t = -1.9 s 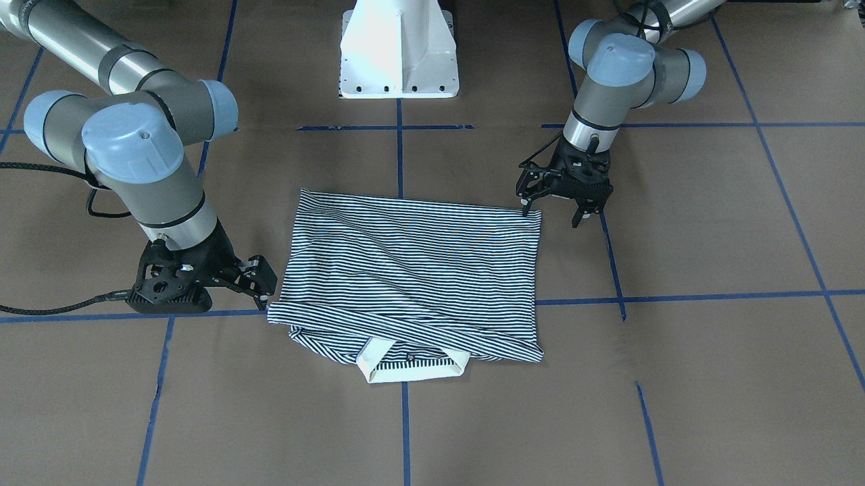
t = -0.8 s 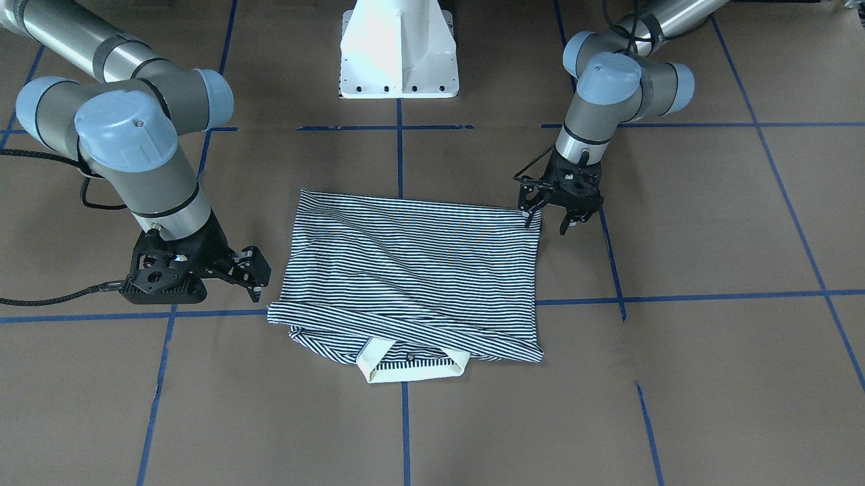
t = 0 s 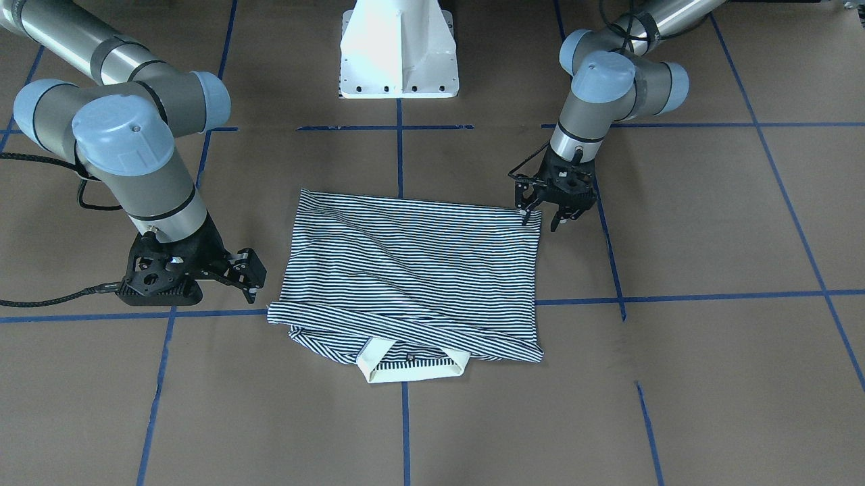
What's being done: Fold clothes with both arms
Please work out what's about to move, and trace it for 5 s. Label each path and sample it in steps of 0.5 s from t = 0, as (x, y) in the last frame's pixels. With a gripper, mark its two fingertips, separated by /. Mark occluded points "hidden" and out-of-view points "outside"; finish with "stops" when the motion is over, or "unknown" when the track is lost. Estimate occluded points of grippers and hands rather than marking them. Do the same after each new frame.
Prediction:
striped shirt with white collar: (411, 283) (411, 283) (412, 284) (440, 295) (468, 306) (496, 330) (512, 350) stops
robot's left gripper: (551, 230)/(524, 224) (543, 226)/(521, 220) (535, 222)/(523, 219) (548, 232)/(548, 231) (615, 297)/(615, 297) (641, 393)/(640, 393) (698, 441)/(673, 434) (754, 434)/(687, 412) stops
robot's right gripper: (252, 299)/(194, 299) (250, 300)/(192, 300) (248, 300)/(190, 300) (246, 301)/(188, 301) (248, 314)/(189, 313) (257, 314)/(199, 315) (262, 313)/(205, 315) (340, 321)/(288, 319) (407, 340)/(364, 332) (420, 347)/(384, 339) (418, 349)/(384, 340)

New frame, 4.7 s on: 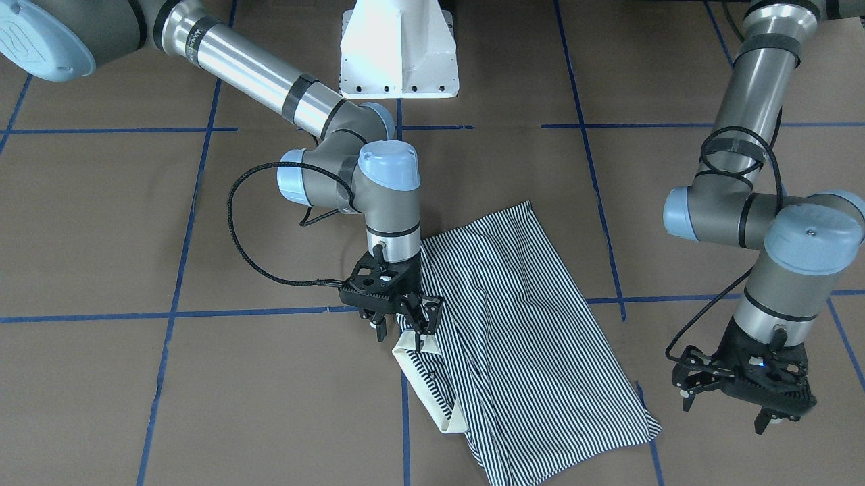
striped shirt with white collar: (512, 350) (512, 350) (512, 350) (504, 348) (468, 341) (424, 327) (400, 319) stops
robot's left gripper: (754, 429)/(688, 407) (755, 427)/(689, 406) (757, 424)/(691, 403) (758, 419)/(692, 398) (748, 415)/(682, 393) (732, 409)/(668, 386) (714, 402)/(653, 379) (712, 400)/(651, 377) (705, 394)/(645, 370) stops
robot's right gripper: (419, 349)/(384, 340) (418, 349)/(386, 340) (414, 348)/(392, 342) (406, 345)/(403, 345) (357, 316)/(354, 316) (310, 281)/(307, 281) (308, 258)/(283, 256) (350, 204)/(302, 207) (368, 201)/(336, 206) (366, 209)/(349, 212) (359, 207)/(352, 208)

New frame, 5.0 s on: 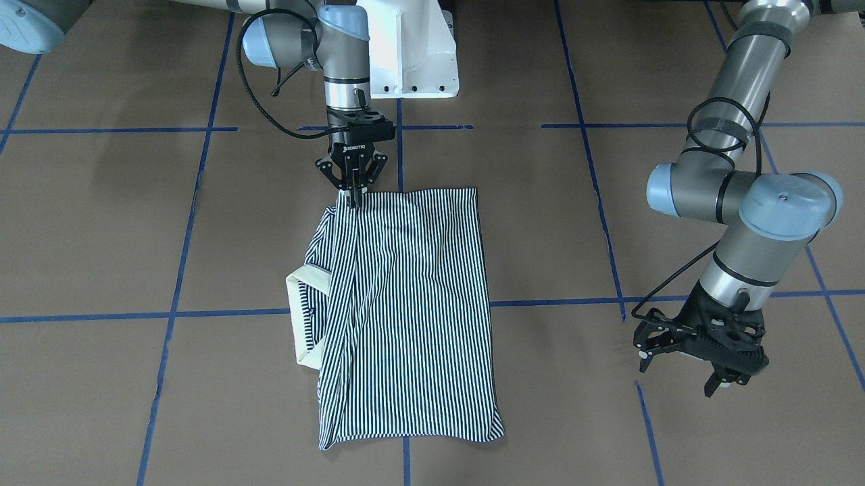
robot's left gripper: (703, 392)/(644, 369) (702, 391)/(642, 368) (694, 388)/(635, 366) (692, 387)/(634, 365) (691, 387)/(633, 365) (687, 386)/(629, 363) (681, 383)/(624, 362) (663, 371)/(607, 350) (585, 304)/(537, 286) (501, 235)/(471, 230) (480, 216)/(461, 216)
robot's right gripper: (359, 207)/(352, 208) (361, 193)/(353, 195) (361, 187)/(348, 191) (357, 190)/(344, 193) (343, 199)/(341, 199) (314, 198)/(313, 198) (315, 191)/(313, 191) (338, 176)/(306, 180) (315, 175)/(268, 189) (289, 184)/(244, 196) (286, 187)/(241, 199)

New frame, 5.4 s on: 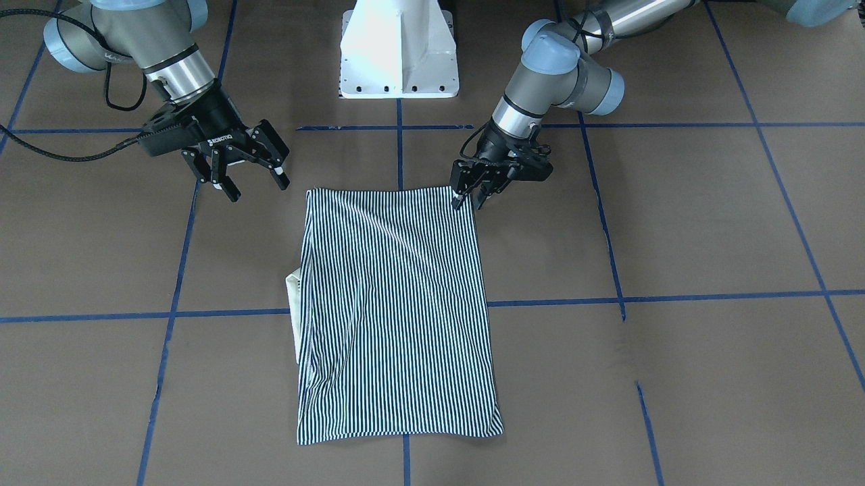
robot's left gripper: (474, 208)/(455, 209) (469, 202)/(449, 202) (462, 201)/(451, 201) (455, 201)/(454, 200) stops
robot's right gripper: (286, 189)/(240, 200) (285, 191)/(240, 202) (283, 195)/(238, 204) (300, 209)/(258, 207) (344, 205)/(310, 192) (348, 211)/(319, 195) (345, 216)/(317, 200) (348, 217)/(323, 202) (351, 218)/(326, 203) (349, 217)/(327, 204) (347, 214)/(332, 206)

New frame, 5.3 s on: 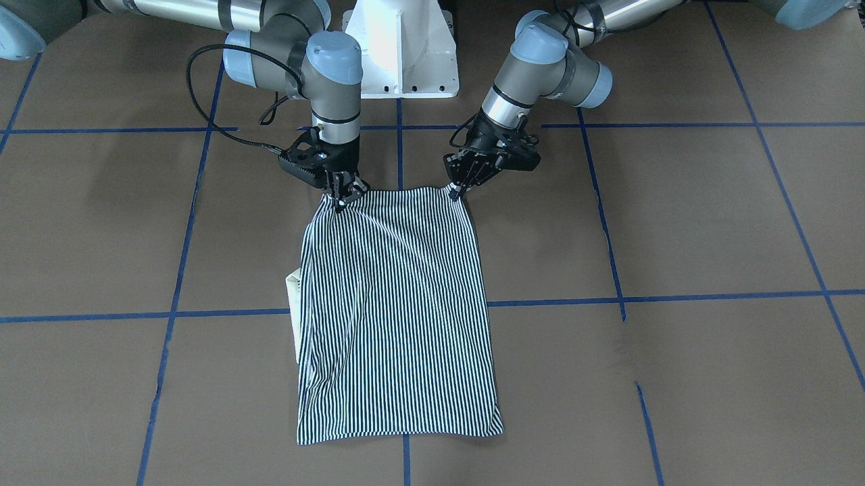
striped shirt with white collar: (395, 317) (396, 312) (400, 256) (405, 212) (407, 233) (409, 245) (410, 256) stops
robot's left gripper: (454, 200)/(453, 200) (453, 191)/(453, 191) (467, 116)/(467, 116) (463, 107)/(462, 107) (480, 151)/(479, 151) (495, 220)/(494, 220) (504, 267)/(503, 267) (506, 279)/(504, 279) (525, 274)/(492, 270) (545, 269)/(496, 259) (543, 268)/(494, 258)
robot's right gripper: (340, 211)/(339, 210) (341, 207)/(340, 206) (338, 137)/(337, 136) (334, 121)/(333, 120) (339, 184)/(338, 184) (350, 242)/(349, 242) (349, 272)/(348, 272) (355, 283)/(353, 283) (374, 290)/(349, 280) (388, 267)/(340, 252) (365, 235)/(318, 224)

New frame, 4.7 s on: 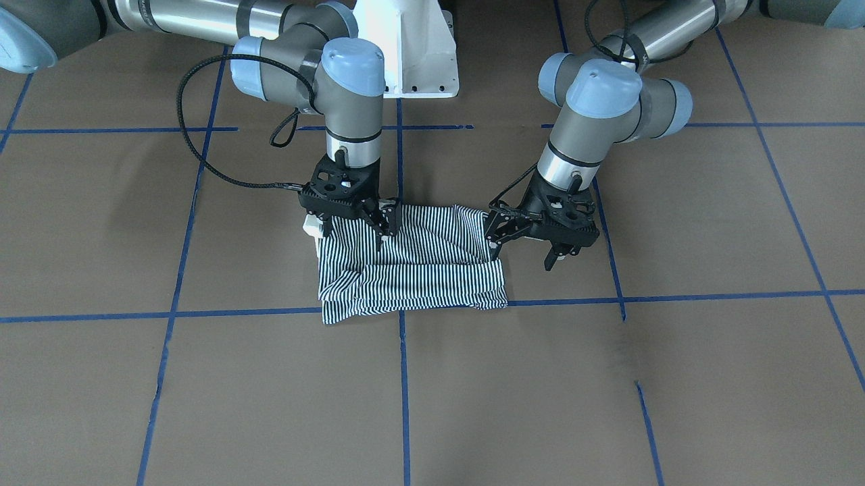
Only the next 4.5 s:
robot's left gripper: (544, 268)/(495, 259) (544, 267)/(494, 258) (545, 267)/(496, 258) (543, 266)/(494, 257) (511, 245)/(465, 238) (517, 238)/(472, 233) (536, 240)/(491, 232) (565, 217)/(516, 204) (689, 211)/(628, 193) (851, 199)/(784, 182)
robot's right gripper: (379, 249)/(331, 236) (366, 231)/(320, 220) (367, 238)/(322, 229) (370, 244)/(324, 236) (355, 220)/(304, 213) (348, 216)/(296, 208) (343, 217)/(291, 210) (312, 230)/(257, 224) (123, 254)/(55, 257) outside

